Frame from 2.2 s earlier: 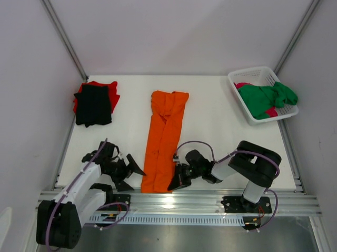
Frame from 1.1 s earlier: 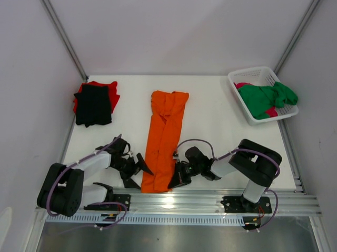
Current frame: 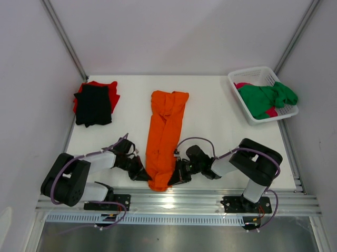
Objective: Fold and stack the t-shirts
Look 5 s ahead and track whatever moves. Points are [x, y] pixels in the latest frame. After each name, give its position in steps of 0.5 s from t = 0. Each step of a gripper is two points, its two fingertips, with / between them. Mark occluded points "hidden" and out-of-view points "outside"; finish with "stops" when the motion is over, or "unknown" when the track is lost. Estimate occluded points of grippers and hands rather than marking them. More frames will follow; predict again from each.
orange t-shirt: [164, 139] [165, 137] [165, 133] [165, 131] [166, 127] [166, 123] [165, 122] stops
robot's left gripper: [152, 180]/[152, 180] [149, 175]/[149, 175] [148, 174]/[148, 174] [149, 166]/[149, 166] [151, 159]/[151, 159] [154, 145]/[154, 145] [146, 134]/[146, 134] [147, 132]/[147, 132] [148, 133]/[148, 133] [148, 131]/[148, 131] [150, 127]/[150, 127]
robot's right gripper: [168, 184]/[168, 184] [172, 177]/[172, 177] [175, 174]/[175, 174] [172, 166]/[172, 166] [171, 156]/[171, 156] [173, 140]/[173, 140] [173, 137]/[173, 137] [173, 138]/[173, 138] [173, 137]/[173, 137] [173, 136]/[173, 136] [173, 134]/[173, 134]

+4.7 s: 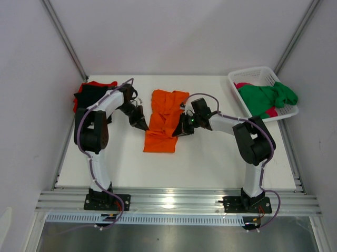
robot's left gripper: [149, 131]/[149, 131] [150, 125]/[150, 125] [145, 133]/[156, 125] [145, 137]/[157, 129] [150, 130]/[160, 122] [150, 135]/[160, 126] [150, 133]/[160, 125] [149, 132]/[159, 125] [150, 133]/[160, 125] [151, 131]/[161, 123] [152, 126]/[161, 118]
robot's right gripper: [173, 136]/[173, 136] [173, 131]/[173, 131] [173, 130]/[176, 131] [174, 130]/[176, 131] [172, 120]/[175, 121] [171, 119]/[174, 120] [168, 126]/[171, 126] [171, 127]/[174, 127] [175, 124]/[178, 125] [173, 127]/[175, 128] [171, 129]/[174, 129]

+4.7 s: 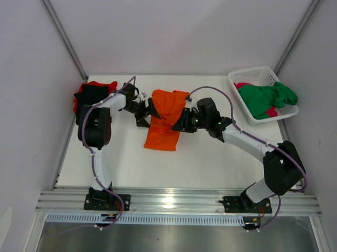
robot's left gripper: [152, 127]/[161, 119] [152, 127]/[161, 119] [153, 129]/[160, 123] [153, 126]/[161, 118] [154, 124]/[162, 117] [155, 125]/[163, 117] [156, 118]/[163, 109] [155, 119]/[162, 111] [151, 127]/[159, 118] [149, 127]/[158, 118] [149, 129]/[157, 120]
robot's right gripper: [172, 129]/[175, 129] [171, 129]/[174, 130] [171, 131]/[173, 132] [168, 137]/[171, 137] [168, 140]/[171, 140] [168, 139]/[171, 140] [168, 142]/[171, 143] [165, 146]/[168, 146] [160, 131]/[163, 131] [161, 130]/[164, 130] [160, 138]/[163, 138]

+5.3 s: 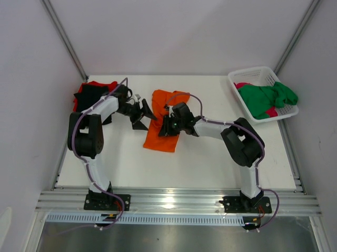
orange t-shirt: [165, 121] [165, 120] [165, 118] [164, 116] [164, 114] [164, 114] [164, 114] [164, 114] [164, 114] [165, 114] [167, 119]
robot's left gripper: [149, 129]/[157, 120] [148, 132]/[157, 123] [149, 139]/[158, 130] [151, 141]/[160, 133] [151, 143]/[160, 134] [151, 143]/[160, 134] [148, 136]/[157, 127] [134, 91]/[138, 86] [133, 99]/[138, 90] stops
robot's right gripper: [159, 135]/[162, 135] [163, 133]/[166, 133] [160, 126]/[163, 126] [163, 124]/[166, 124] [164, 117]/[167, 116] [162, 119]/[165, 119] [154, 122]/[157, 121] [160, 139]/[163, 139] [158, 139]/[162, 138] [154, 135]/[157, 135] [162, 143]/[165, 143]

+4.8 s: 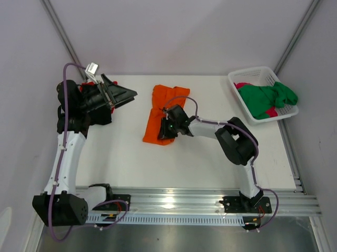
orange t-shirt: [166, 114] [168, 129] [170, 136] stops
robot's left gripper: [134, 97]/[136, 92] [134, 97]/[137, 91] [135, 99]/[138, 93] [137, 125]/[143, 117] [138, 150]/[145, 141] [139, 151]/[145, 142] [139, 154]/[146, 145] stops
robot's right gripper: [158, 139]/[161, 139] [165, 155]/[168, 155] [170, 162]/[173, 162] [168, 150]/[171, 149] [189, 167]/[193, 167] [185, 167]/[191, 168] [184, 158]/[190, 159] [184, 166]/[189, 167] [182, 165]/[188, 166] [182, 165]/[188, 166] [178, 165]/[184, 166]

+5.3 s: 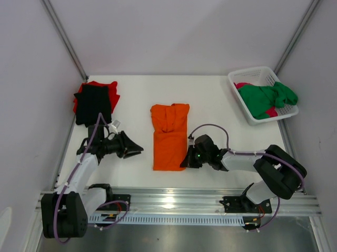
orange t-shirt: [170, 137] [170, 137] [170, 137] [170, 137] [170, 136] [170, 134] [171, 127] [170, 115] [170, 111] [170, 119] [169, 127]
robot's left gripper: [141, 152]/[143, 149] [142, 167]/[150, 156] [150, 169]/[158, 159] [154, 165]/[161, 155] [158, 161]/[158, 161] [157, 163]/[157, 163] [159, 145]/[159, 145] [161, 131]/[161, 131] [161, 118]/[161, 118] [158, 122]/[158, 122] [155, 137]/[155, 137]
robot's right gripper: [181, 166]/[181, 166] [180, 166]/[180, 166] [179, 166]/[179, 166] [180, 166]/[180, 166] [180, 165]/[180, 165] [180, 165]/[180, 165] [180, 156]/[180, 156] [184, 122]/[184, 122] [185, 112]/[185, 112] [188, 121]/[188, 121] [188, 138]/[188, 138]

